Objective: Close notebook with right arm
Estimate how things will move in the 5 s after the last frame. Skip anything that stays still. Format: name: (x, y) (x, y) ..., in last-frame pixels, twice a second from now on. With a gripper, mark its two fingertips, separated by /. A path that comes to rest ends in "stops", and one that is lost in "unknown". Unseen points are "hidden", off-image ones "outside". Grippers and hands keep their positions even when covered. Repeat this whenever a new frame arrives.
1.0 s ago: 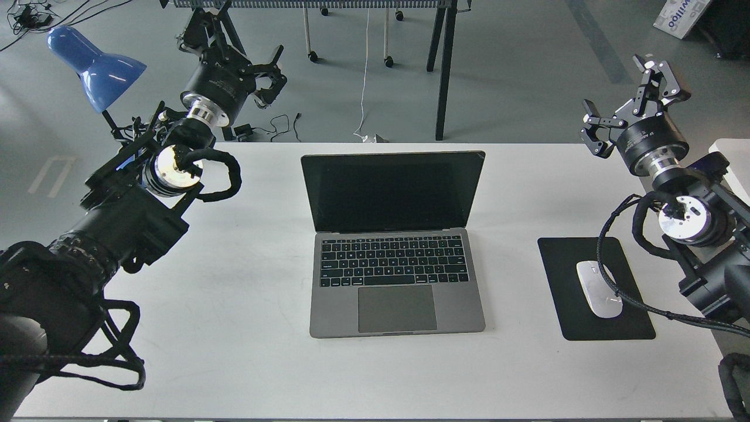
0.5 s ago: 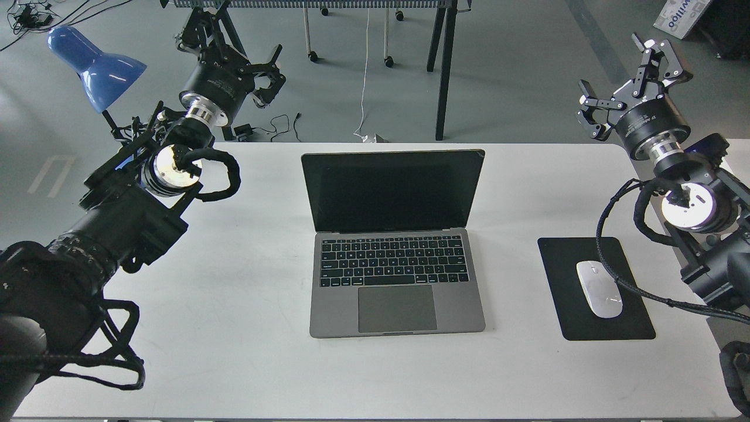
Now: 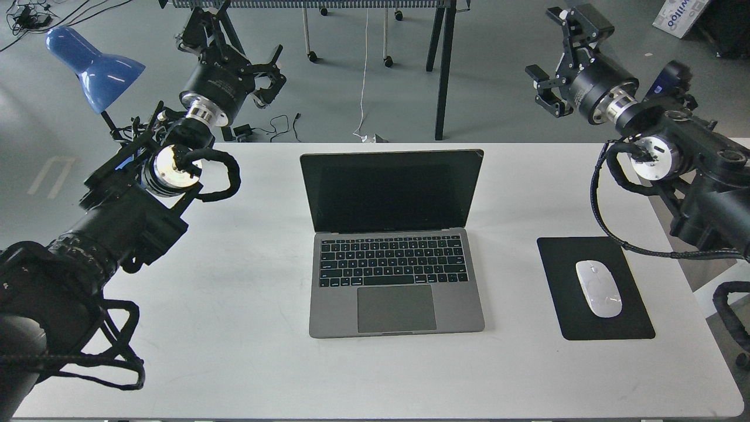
grey laptop: (394, 243) (394, 243) (394, 246) (396, 263) (396, 280) stops
robot's right gripper: (550, 10)/(530, 64) (472, 48)/(468, 96) (446, 69)/(445, 116) (408, 105)/(412, 149) (407, 141)/(412, 185) (414, 168)/(421, 210) (416, 208)/(426, 246) (423, 235)/(435, 272) (420, 244)/(432, 280) (430, 219)/(440, 256) (576, 39)/(548, 89)

